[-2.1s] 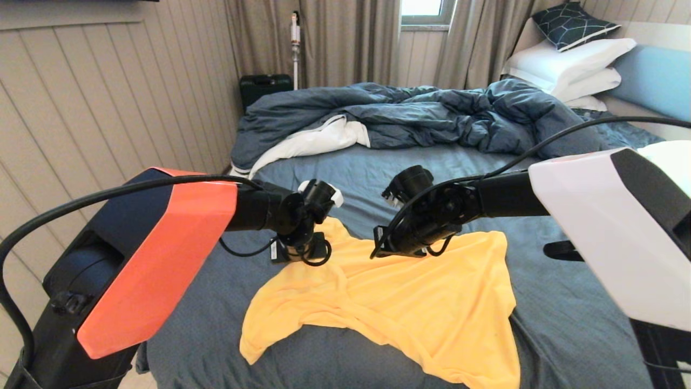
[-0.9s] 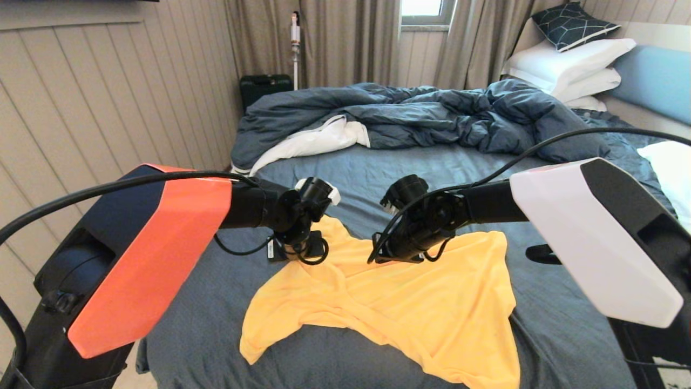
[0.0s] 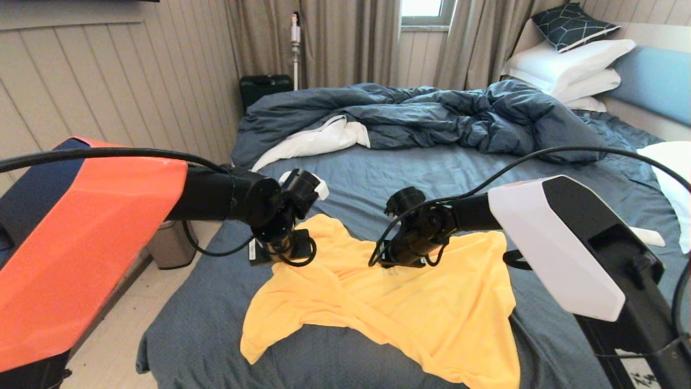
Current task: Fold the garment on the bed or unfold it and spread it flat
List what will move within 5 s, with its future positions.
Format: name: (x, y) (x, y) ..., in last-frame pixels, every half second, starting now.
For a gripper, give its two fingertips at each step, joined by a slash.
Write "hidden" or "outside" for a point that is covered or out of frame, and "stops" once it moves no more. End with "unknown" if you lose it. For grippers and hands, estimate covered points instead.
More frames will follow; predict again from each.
yellow T-shirt: (395, 296) (394, 300) (393, 304) (392, 307) stops
robot's left gripper: (281, 256)/(283, 256) (268, 301)/(270, 301) (237, 369)/(239, 369) outside outside outside (250, 338)/(304, 353) (262, 274)/(284, 275) (283, 263)/(284, 263) (286, 267)/(287, 267) (288, 272)/(289, 272)
robot's right gripper: (388, 265)/(389, 265) (388, 263)/(389, 264) (387, 262)/(389, 262) (387, 263)/(388, 263) (387, 262)/(388, 262) (387, 262)/(389, 262) (388, 260)/(389, 260) (391, 243)/(393, 243) (397, 230)/(399, 231) (442, 265)/(458, 267) (494, 338)/(536, 341)

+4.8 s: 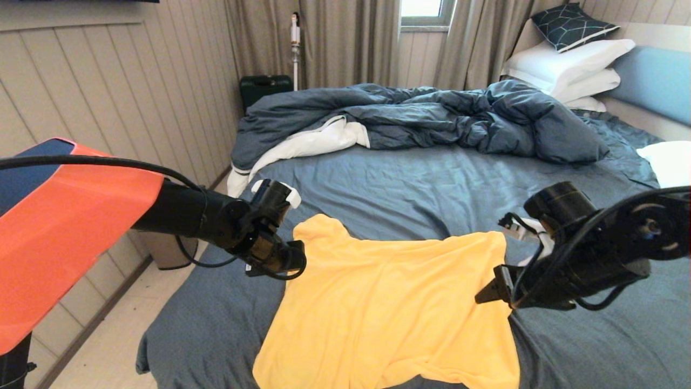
yellow T-shirt: (389, 309) (389, 309) (389, 309) (389, 309) (389, 309) (391, 310) (399, 313) (404, 315) stops
robot's left gripper: (289, 268)/(290, 268) (289, 275)/(290, 275) (292, 269)/(293, 269) (294, 269)/(295, 268) (296, 270)/(297, 270) (294, 268)/(295, 268) (295, 266)/(295, 266) (296, 264)/(297, 263) (296, 263)/(297, 263) (296, 258)/(297, 258) (289, 246)/(290, 245)
robot's right gripper: (477, 302)/(510, 305) (500, 370)/(551, 371) (489, 365)/(543, 367) (475, 358)/(528, 361) (474, 355)/(518, 357) (498, 359)/(500, 359) (541, 380)/(542, 380) outside outside (572, 358)/(621, 367) (561, 279)/(604, 290)

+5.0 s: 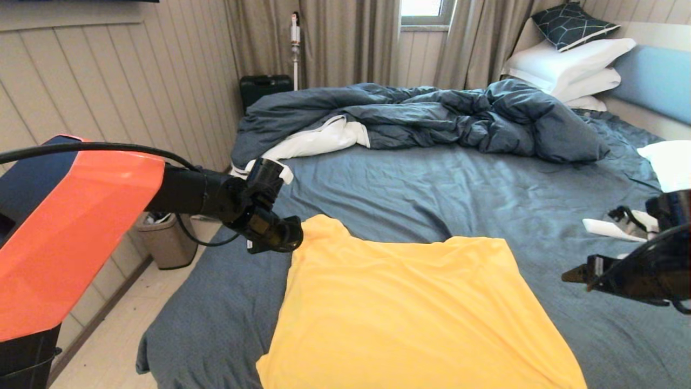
robot's left gripper: (289, 246)/(290, 245) (289, 240)/(290, 239) (286, 233)/(287, 233) (287, 239)/(288, 239) (278, 241)/(297, 236) (284, 259)/(317, 251) (287, 260)/(324, 251) (288, 263)/(326, 254) (303, 255)/(315, 252) (315, 232)/(316, 232) (307, 208)/(308, 208)
robot's right gripper: (561, 279)/(604, 290) (541, 252)/(543, 253) (520, 245)/(521, 246) (509, 242)/(510, 243) (497, 239)/(519, 248) (492, 239)/(524, 252) (480, 239)/(516, 254) (476, 239)/(511, 254) (488, 244)/(493, 246) (485, 234)/(487, 234) (483, 218)/(485, 218)

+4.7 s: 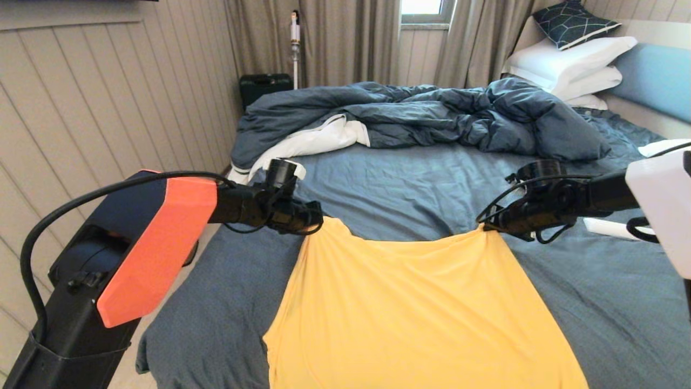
yellow T-shirt: (411, 313) (406, 305) (402, 298) (398, 295) (396, 296) stops
robot's left gripper: (314, 221)/(315, 221) (303, 201)/(304, 201) (294, 190)/(295, 190) (289, 192)/(290, 192) (281, 202)/(282, 202) (278, 217)/(278, 217) (271, 219)/(285, 218) (260, 212)/(285, 208) (244, 215)/(275, 206) (214, 249)/(245, 239) (238, 263)/(239, 263)
robot's right gripper: (483, 228)/(485, 229) (482, 213)/(483, 213) (478, 202)/(479, 202) (472, 201)/(473, 202) (470, 209)/(471, 209) (469, 214)/(470, 214) (460, 213)/(479, 217) (461, 204)/(491, 210) (468, 199)/(504, 210) (482, 227)/(511, 237) (499, 247)/(500, 248)

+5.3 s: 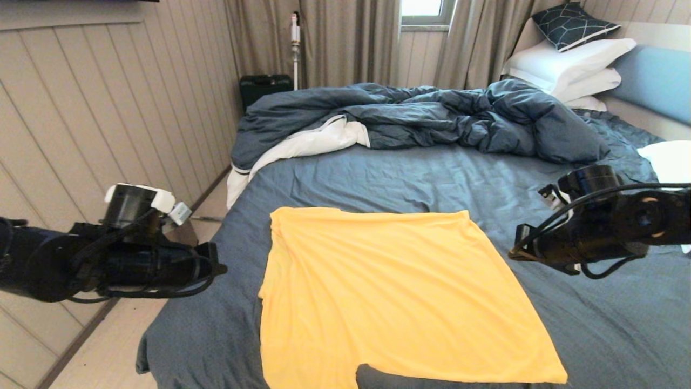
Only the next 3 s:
robot's left gripper: (223, 272)/(224, 272) (127, 303)/(128, 303) outside outside outside outside outside
robot's right gripper: (510, 256)/(511, 257) (593, 286)/(595, 286) outside outside outside stops

